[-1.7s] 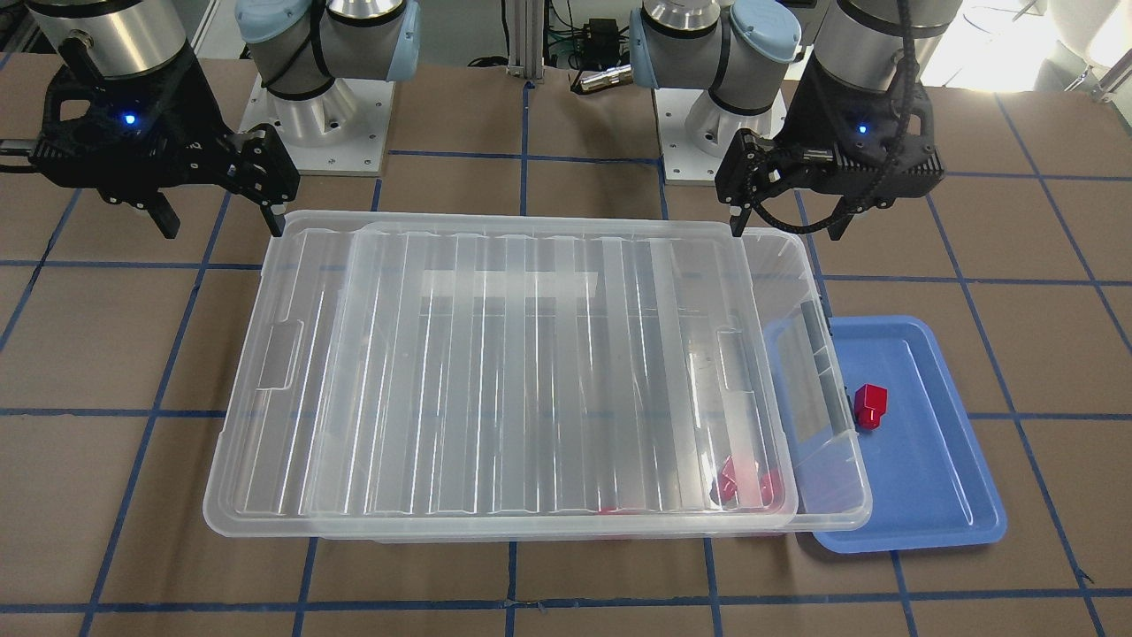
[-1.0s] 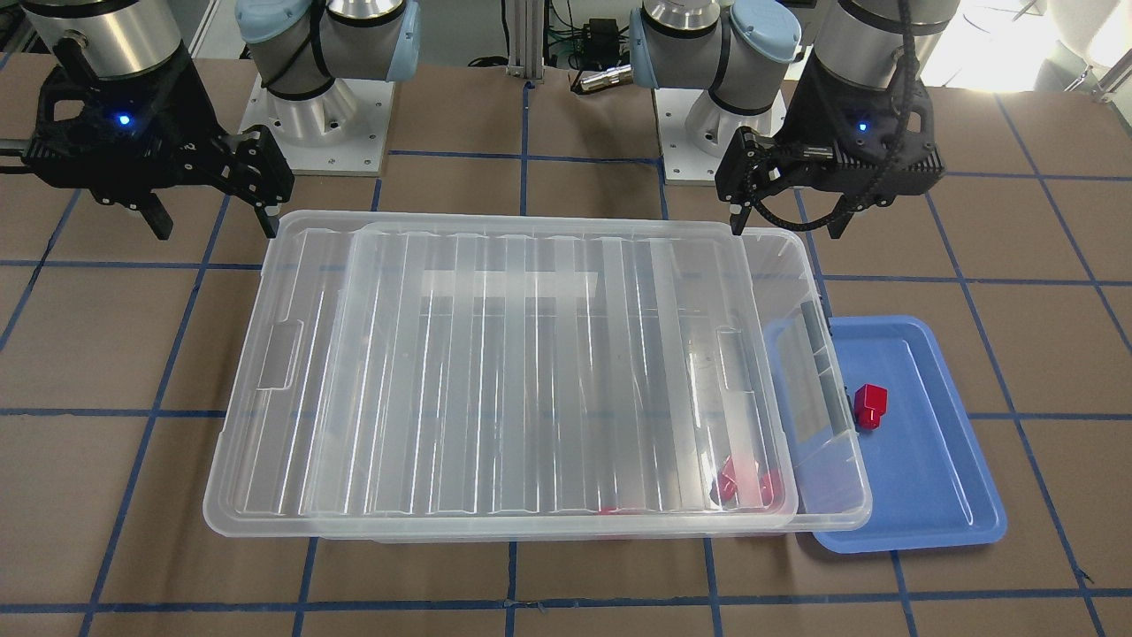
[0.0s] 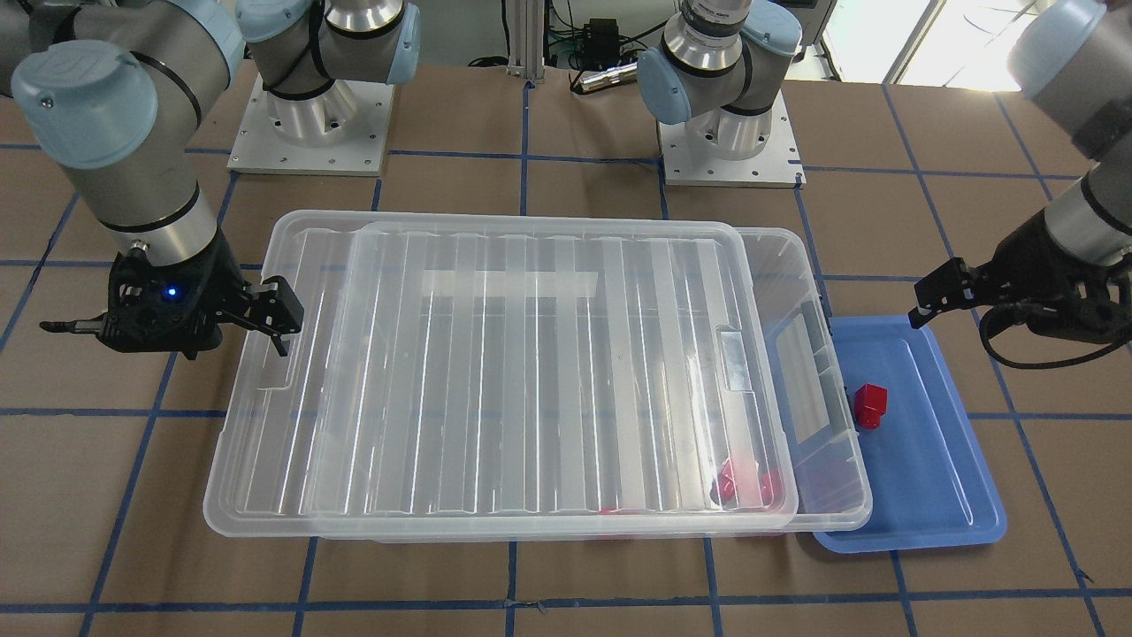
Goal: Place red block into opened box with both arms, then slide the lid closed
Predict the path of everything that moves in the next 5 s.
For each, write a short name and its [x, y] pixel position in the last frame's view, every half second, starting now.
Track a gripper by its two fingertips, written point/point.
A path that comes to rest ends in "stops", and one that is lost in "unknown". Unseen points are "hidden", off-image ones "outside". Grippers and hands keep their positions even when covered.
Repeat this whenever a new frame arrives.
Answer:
clear plastic lid: [506, 361] [484, 361] [461, 361] [425, 359] [389, 356] [376, 356] stops
red block: [870, 405] [870, 405] [871, 405] [889, 404] [907, 402] [923, 386] [850, 374] [761, 377] [709, 390] [697, 379] [698, 375]
robot's left gripper: [979, 331]/[912, 321] [941, 390]/[881, 377] [897, 404]/[844, 393] [876, 408]/[848, 402] [898, 401]/[876, 396] [938, 376]/[913, 370] [860, 367]/[832, 359] [752, 377]/[726, 370] [716, 386]/[691, 380] [738, 386]/[682, 374] [797, 353]/[721, 340]
robot's right gripper: [282, 348]/[199, 350] [272, 354]/[191, 356] [221, 355]/[138, 360] [157, 357]/[72, 364] [137, 357]/[51, 363] [119, 341]/[28, 345] [117, 266]/[20, 267] [178, 217]/[83, 215] [282, 242]/[183, 239] [327, 263]/[225, 262] [274, 270]/[170, 268]

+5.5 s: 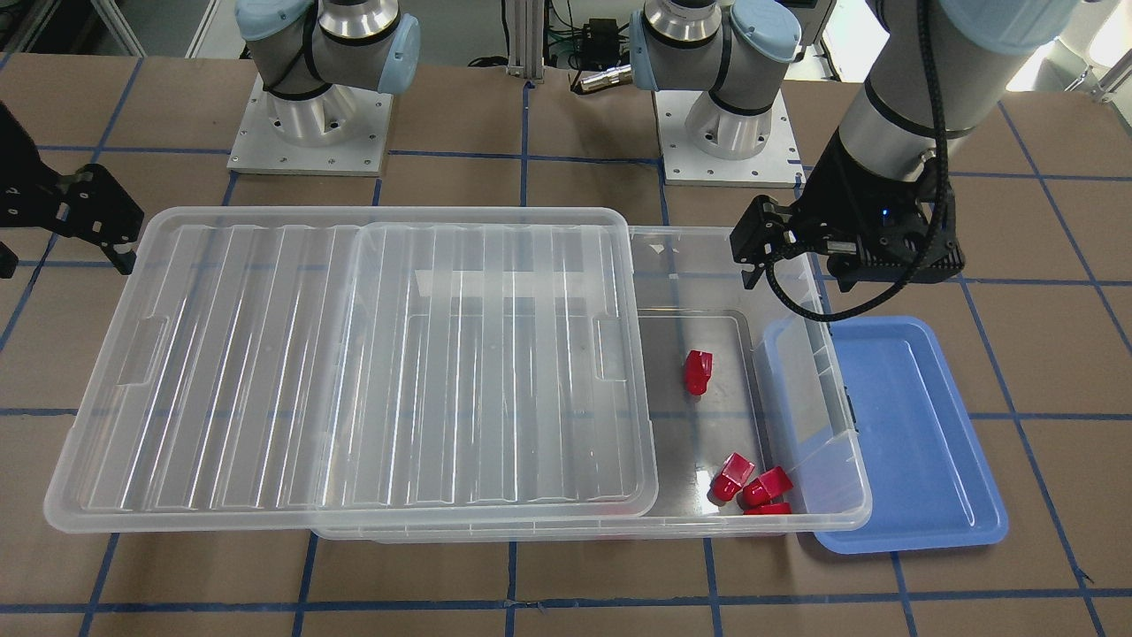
clear plastic lid: [373, 356] [373, 356] [373, 356] [377, 356] [382, 356] [397, 355] [453, 352] [509, 349] [529, 351] [546, 355] [552, 356]
robot's right gripper: [128, 266]/[18, 268] [152, 246]/[44, 248] [123, 262]/[13, 267] [43, 313]/outside [84, 336]/outside [127, 342]/[43, 347] [199, 349]/[117, 349] [247, 348]/[166, 346] [286, 347]/[205, 344] [283, 348]/[200, 346] [250, 296]/[153, 293]

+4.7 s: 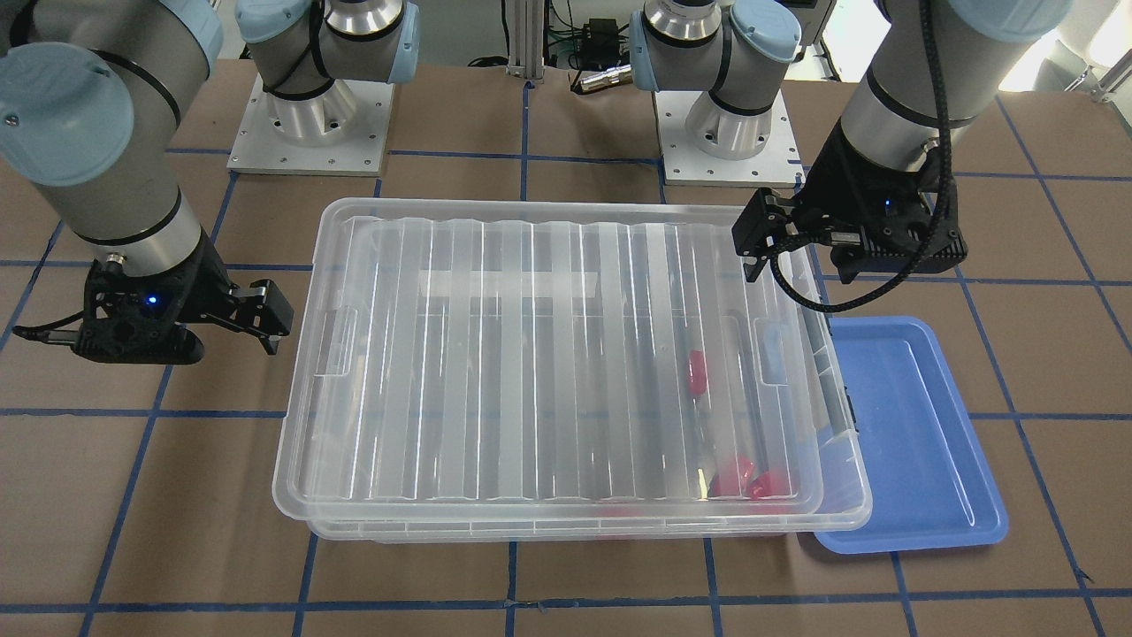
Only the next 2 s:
robot's left gripper: [836, 277]/[751, 275] [840, 276]/[754, 274] [848, 268]/[760, 267] [850, 260]/[761, 259] [850, 258]/[761, 257]
robot's right gripper: [271, 344]/[184, 342] [260, 265]/[160, 260] [333, 224]/[233, 224] stops

